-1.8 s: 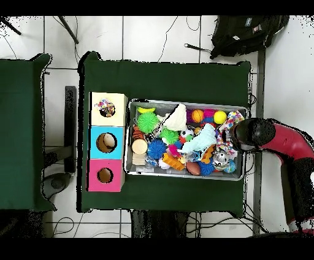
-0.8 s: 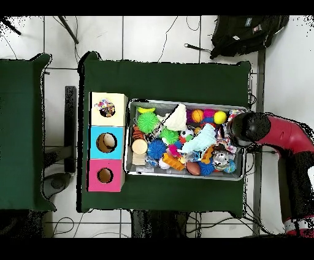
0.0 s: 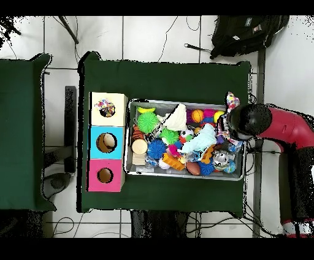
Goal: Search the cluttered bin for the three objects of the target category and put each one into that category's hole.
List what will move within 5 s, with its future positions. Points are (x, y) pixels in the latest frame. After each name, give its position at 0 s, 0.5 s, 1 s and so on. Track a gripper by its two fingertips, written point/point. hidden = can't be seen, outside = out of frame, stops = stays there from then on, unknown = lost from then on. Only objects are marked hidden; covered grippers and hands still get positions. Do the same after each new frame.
multicolored polka-dot cloth: (230, 119) (231, 116) (230, 115) (229, 115) (229, 116) (230, 117) (230, 117) (230, 118) (227, 119) (222, 123) (218, 126)
gripper: (228, 126)/(228, 126) (228, 125)/(229, 125) (224, 127)/(234, 126) (218, 126)/(228, 124) (213, 122)/(223, 120) (220, 114)/(230, 113) (227, 111)/(237, 110) (233, 112)/(234, 112) (231, 115)/(231, 115) (225, 121)/(225, 121) (218, 129)/(218, 129)

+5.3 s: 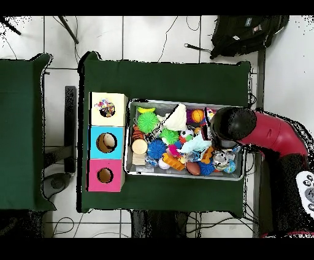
multicolored polka-dot cloth: (216, 128) (205, 130) (193, 130) (184, 128) (181, 127) (177, 126) (168, 125) (159, 119) (151, 111) (146, 104) (146, 100)
gripper: (213, 136)/(213, 136) (202, 136)/(202, 136) (189, 136)/(189, 136) (180, 133)/(180, 133) (178, 130)/(178, 130) (175, 133)/(175, 133) (167, 127)/(167, 127) (157, 116)/(157, 116) (148, 102)/(148, 102) (144, 97)/(144, 97) (144, 93)/(144, 93)

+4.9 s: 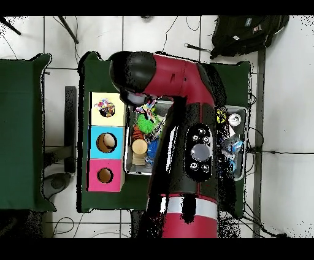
multicolored polka-dot cloth: (146, 101) (144, 99) (139, 99) (132, 99) (129, 95) (131, 93) (129, 94) (121, 98) (115, 104) (115, 107) (116, 108)
gripper: (144, 94)/(144, 94) (147, 91)/(147, 91) (142, 91)/(142, 91) (128, 92)/(128, 92) (126, 88)/(126, 88) (129, 82)/(129, 82) (129, 86)/(129, 86) (121, 88)/(121, 88) (114, 98)/(114, 98) (113, 102)/(113, 102) (113, 104)/(113, 104)

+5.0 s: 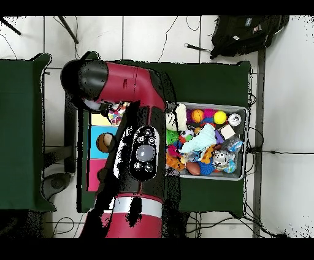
multicolored polka-dot cloth: (116, 108) (113, 114) (110, 121) (109, 125) (110, 125) (108, 121) (108, 113) (112, 108) (114, 107) (116, 108) (116, 109)
gripper: (113, 104)/(113, 104) (109, 113)/(109, 113) (104, 126)/(104, 126) (105, 127)/(105, 127) (105, 126)/(105, 126) (105, 125)/(105, 125) (109, 105)/(109, 105) (111, 105)/(111, 105) stops

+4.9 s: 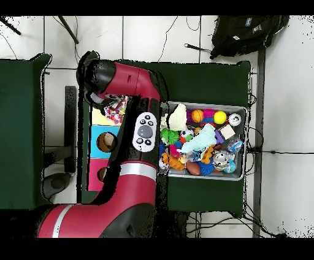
gripper: (111, 106)/(111, 106) (111, 106)/(111, 106) (111, 106)/(112, 106) (112, 106)/(113, 106) (114, 104)/(115, 105) (123, 93)/(124, 95) (132, 90)/(132, 90) (133, 86)/(141, 91) (134, 87)/(143, 94) (137, 89)/(146, 95) (136, 91)/(145, 98)

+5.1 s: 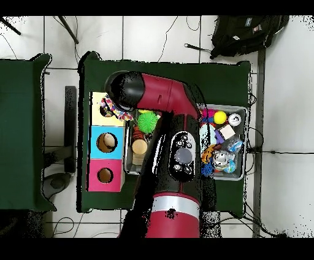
multicolored polka-dot cloth: (119, 107) (119, 107) (119, 105) (118, 102) (117, 102) (114, 102) (111, 104) (111, 103) (109, 100) (106, 98) (105, 98)
gripper: (137, 92)/(143, 96) (140, 99)/(140, 99) (138, 105)/(138, 105) (132, 110)/(132, 110) (126, 112)/(126, 112) (118, 111)/(118, 111) (117, 113)/(117, 113) (118, 109)/(118, 109) (115, 104)/(115, 104) (114, 103)/(114, 103) (112, 104)/(112, 104)

